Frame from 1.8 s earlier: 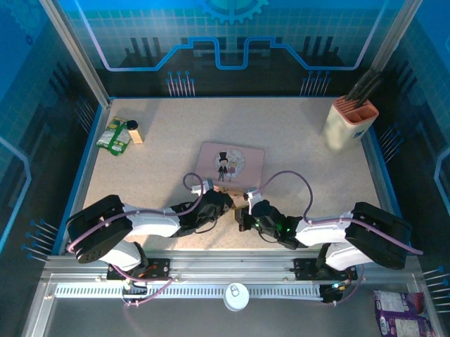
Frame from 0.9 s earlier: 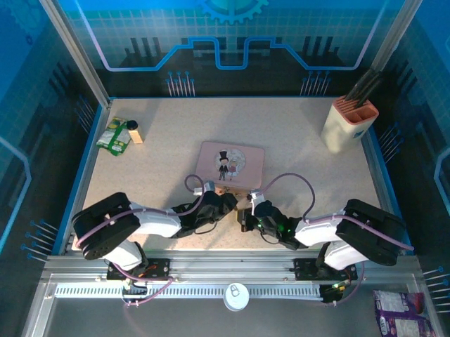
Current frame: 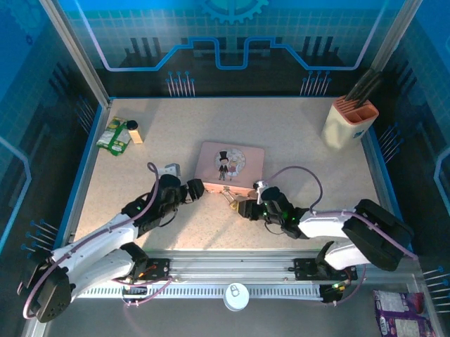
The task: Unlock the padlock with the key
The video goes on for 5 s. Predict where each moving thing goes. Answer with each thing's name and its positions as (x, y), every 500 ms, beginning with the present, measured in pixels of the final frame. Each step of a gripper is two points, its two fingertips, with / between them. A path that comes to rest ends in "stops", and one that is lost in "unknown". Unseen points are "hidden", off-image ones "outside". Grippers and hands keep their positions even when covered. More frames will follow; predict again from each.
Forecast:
pink tin box: (230, 169) (230, 167) (232, 162) (232, 162) (232, 162) (233, 161) (234, 159) (234, 157) stops
brass padlock: (231, 200) (232, 198) (236, 194) (236, 195) (238, 195) (240, 194) (245, 190) (249, 185) (252, 177) (255, 169) (257, 165)
small metal key: (238, 211) (238, 209) (240, 206) (240, 207) (242, 207) (244, 206) (247, 202) (249, 197) (249, 189) (250, 180) (252, 176)
robot's left gripper: (182, 187)/(199, 183) (186, 176)/(204, 174) (193, 175)/(210, 173) (195, 173)/(212, 171) (195, 171)/(211, 168) (198, 170)/(213, 167) (204, 175)/(218, 171) (212, 179)/(225, 175) (221, 186)/(234, 184) (211, 201)/(224, 199) (209, 193)/(223, 191)
robot's right gripper: (239, 205)/(245, 204) (234, 199)/(244, 196) (234, 192)/(242, 188) (235, 201)/(241, 198) (238, 198)/(240, 198) (243, 196)/(244, 195) (247, 192)/(248, 192) (250, 186)/(252, 186) (251, 178)/(252, 178) (255, 170)/(256, 171) (258, 165)/(259, 166)

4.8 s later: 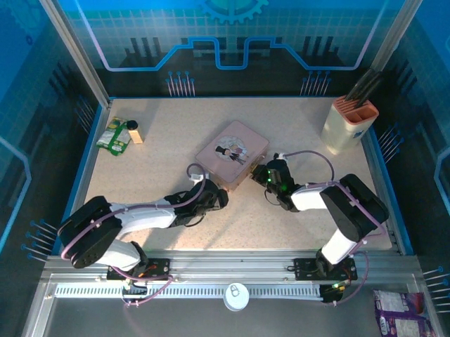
brass padlock: (256, 167) (260, 164) (271, 166) (276, 181) (282, 189) stops
small metal key: (251, 178) (255, 174) (268, 178) (275, 193) (281, 200) stops
robot's left gripper: (210, 197)/(224, 195) (207, 191)/(222, 188) (177, 184)/(194, 183) (164, 190)/(183, 190) (162, 191)/(182, 191) (162, 191)/(182, 191) (154, 192)/(179, 190) (143, 166)/(171, 165) (142, 165)/(167, 166) (144, 155)/(167, 154) (144, 155)/(168, 155)
robot's right gripper: (257, 169)/(257, 169) (260, 164)/(261, 164) (271, 168)/(272, 168) (279, 184)/(280, 185) (281, 190)/(282, 190) (282, 190)/(289, 192) (286, 173)/(307, 178) (295, 159)/(318, 159) (291, 170)/(315, 166) (288, 165)/(311, 160) (293, 157)/(317, 155)

